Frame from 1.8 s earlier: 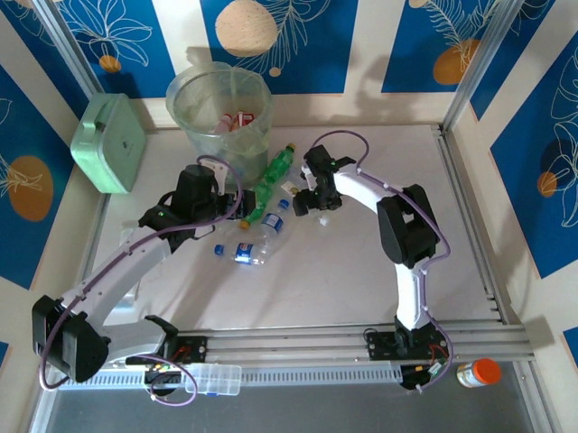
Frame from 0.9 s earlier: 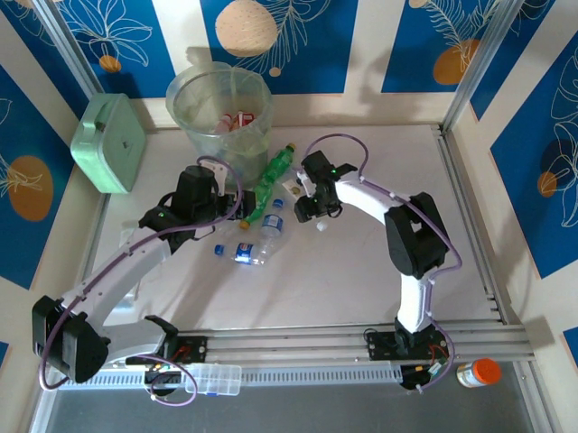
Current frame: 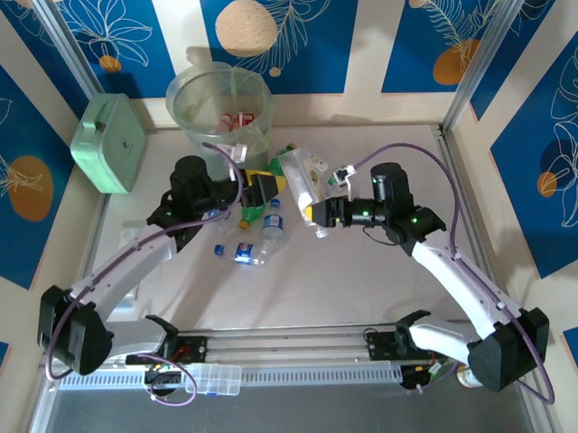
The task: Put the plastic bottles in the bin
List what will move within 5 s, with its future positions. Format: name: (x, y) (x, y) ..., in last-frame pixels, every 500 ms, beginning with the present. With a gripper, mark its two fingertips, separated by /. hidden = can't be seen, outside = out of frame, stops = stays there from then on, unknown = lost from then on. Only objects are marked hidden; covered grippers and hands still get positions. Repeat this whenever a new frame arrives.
large clear bottle with white cap: (304, 189) (303, 196) (303, 197) (267, 140) (231, 83) (223, 87) (222, 103) (225, 108) (228, 115) (230, 120) (230, 120)
robot's left gripper: (271, 176)/(284, 181) (297, 174)/(298, 181) (302, 177)/(301, 182) (293, 155)/(293, 160) (220, 78)/(230, 75) (195, 74)/(205, 65) (210, 100)/(220, 91) (217, 105)/(227, 97) (212, 105)/(229, 92) (197, 83)/(217, 69) (248, 141)/(270, 137)
robot's right gripper: (307, 212)/(318, 209) (308, 217)/(312, 216) (309, 219)/(313, 217) (315, 217)/(328, 214) (326, 214)/(346, 210) (314, 226)/(336, 221) (307, 233)/(331, 227) (300, 231)/(324, 224) (297, 229)/(322, 221) (298, 226)/(322, 217) (313, 215)/(339, 209)

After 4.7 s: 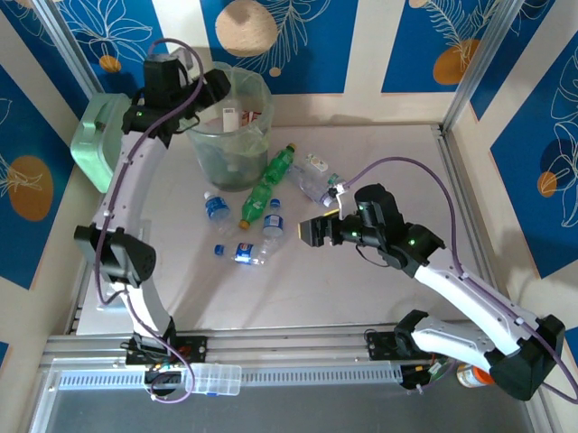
clear bottle with green and white label: (322, 171) (322, 171) (322, 171) (322, 171) (322, 171) (322, 172) (328, 179) (322, 189) (317, 199) (312, 211) (311, 214)
clear bottle with pink label: (308, 184) (308, 184) (308, 184) (308, 184) (308, 184) (306, 191) (300, 200) stops
robot's left gripper: (206, 93)/(226, 82) (244, 171)/(266, 167) (229, 191)/(251, 191) (231, 188)/(253, 188) (232, 189)/(255, 189) (234, 190)/(256, 190) (236, 192)/(258, 192) (245, 191)/(267, 193) (274, 185)/(288, 193) (302, 193)/(310, 204) (318, 192)/(318, 198)
robot's right gripper: (301, 225)/(326, 216) (319, 203)/(345, 201) (322, 177)/(349, 179) (314, 163)/(341, 160) (309, 170)/(335, 166) (311, 178)/(330, 175) (319, 183)/(336, 180) (322, 174)/(339, 172) (309, 202)/(318, 201) (304, 216)/(308, 214) (303, 220)/(305, 218)

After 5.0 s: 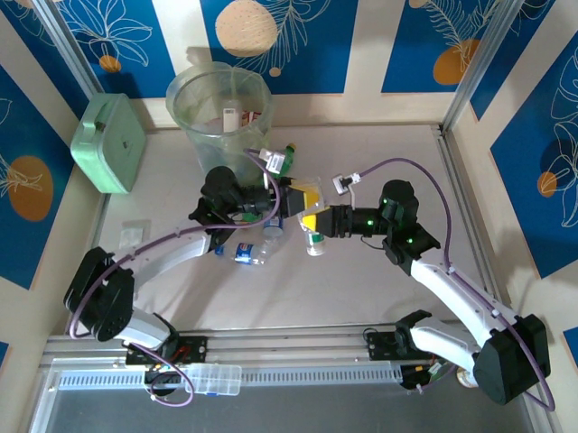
clear bottle with green and white label: (311, 214) (310, 213) (291, 172) (252, 108) (217, 83) (203, 102) (203, 115) (208, 122) stops
robot's left gripper: (318, 192)/(318, 198) (320, 195)/(320, 202) (295, 155)/(300, 161) (233, 75)/(244, 73) (198, 73)/(210, 60) (184, 97)/(200, 88) (197, 109)/(213, 103) (204, 103)/(229, 94) (219, 99)/(228, 96) (214, 106)/(234, 97) (230, 163)/(253, 156)
robot's right gripper: (303, 220)/(305, 218) (303, 224)/(308, 220) (319, 222)/(333, 212) (324, 219)/(342, 209) (321, 217)/(340, 210) (316, 218)/(336, 212) (315, 217)/(337, 214) (315, 218)/(338, 214) (315, 218)/(338, 215) (316, 218)/(340, 215) (306, 211)/(331, 208)

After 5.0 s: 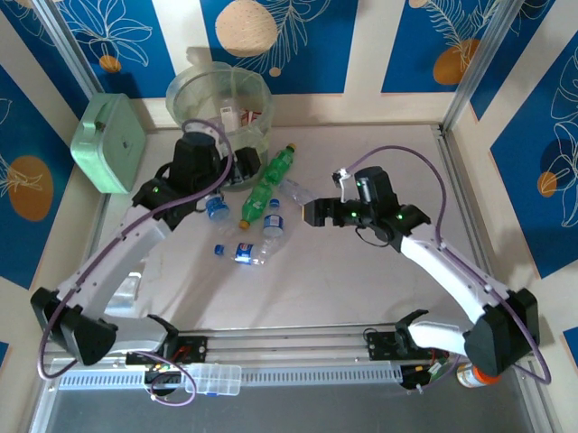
clear bottle with pink label: (302, 198) (302, 198) (301, 198) (301, 199) (304, 200) (317, 209) (320, 206) (319, 209) stops
robot's left gripper: (230, 162)/(254, 155) (205, 194)/(232, 191) (207, 191)/(234, 188) (208, 191)/(235, 188) (208, 191)/(234, 189) (208, 192)/(235, 190) (210, 193)/(239, 190) (245, 192)/(268, 194) (291, 197)/(303, 199) (307, 195)/(316, 198) (319, 196)/(322, 199)
robot's right gripper: (306, 211)/(331, 208) (294, 199)/(321, 197) (296, 191)/(323, 186) (293, 206)/(317, 197) (301, 211)/(316, 205) (314, 217)/(325, 215) (315, 215)/(327, 213) (311, 216)/(321, 212) (309, 225)/(318, 221) (310, 231)/(317, 227) (307, 230)/(314, 226)

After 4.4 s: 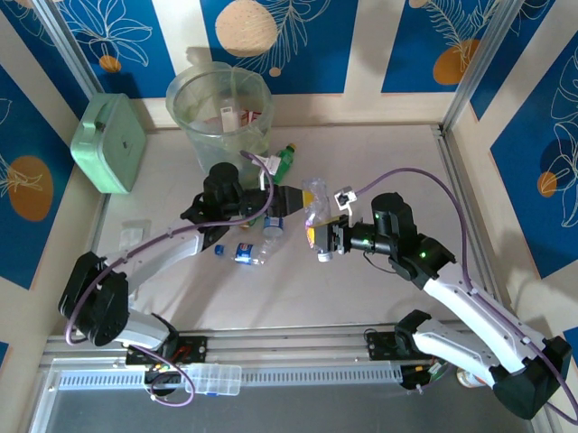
clear bottle with pink label: (318, 217) (317, 213) (316, 209) (310, 198) (281, 162) (253, 125) (232, 98) (241, 109) (247, 106) stops
robot's left gripper: (303, 196)/(312, 198) (317, 197)/(321, 200) (321, 196)/(323, 198) (308, 171)/(311, 173) (227, 87)/(234, 84) (195, 70)/(203, 62) (219, 85)/(226, 79) (232, 103)/(246, 97) (220, 84)/(242, 75) (222, 112)/(241, 102) (219, 175)/(239, 167)
robot's right gripper: (310, 230)/(318, 226) (307, 230)/(314, 226) (307, 231)/(317, 224) (309, 225)/(330, 210) (322, 218)/(346, 205) (316, 216)/(340, 207) (306, 221)/(330, 213) (293, 224)/(318, 216) (295, 224)/(320, 214) (304, 222)/(329, 211) (297, 224)/(324, 219)

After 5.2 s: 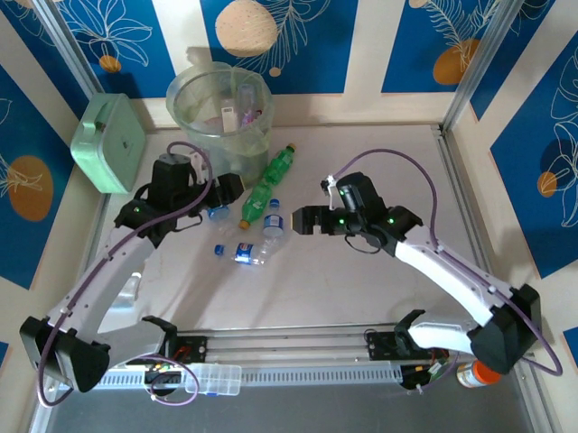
green bottle with yellow cap: (279, 165) (279, 165) (279, 165) (281, 165) (286, 170) (304, 184) (307, 201) (303, 212) (301, 214) (299, 212) (296, 211)
robot's left gripper: (218, 190)/(239, 183) (213, 195)/(235, 189) (212, 197)/(233, 189) (212, 198)/(233, 190) (213, 199)/(234, 190) (213, 197)/(234, 189) (227, 192)/(245, 189) (262, 191)/(278, 199) (290, 186)/(300, 197) (300, 191)/(303, 195) (292, 183)/(296, 186)
robot's right gripper: (296, 220)/(324, 218) (281, 199)/(309, 202) (280, 167)/(299, 182) (277, 158)/(292, 174) (278, 164)/(288, 174) (296, 184)/(307, 194) (302, 200)/(316, 203) (298, 220)/(310, 213) (297, 227)/(307, 217) (295, 229)/(309, 215) (307, 218)/(332, 203)

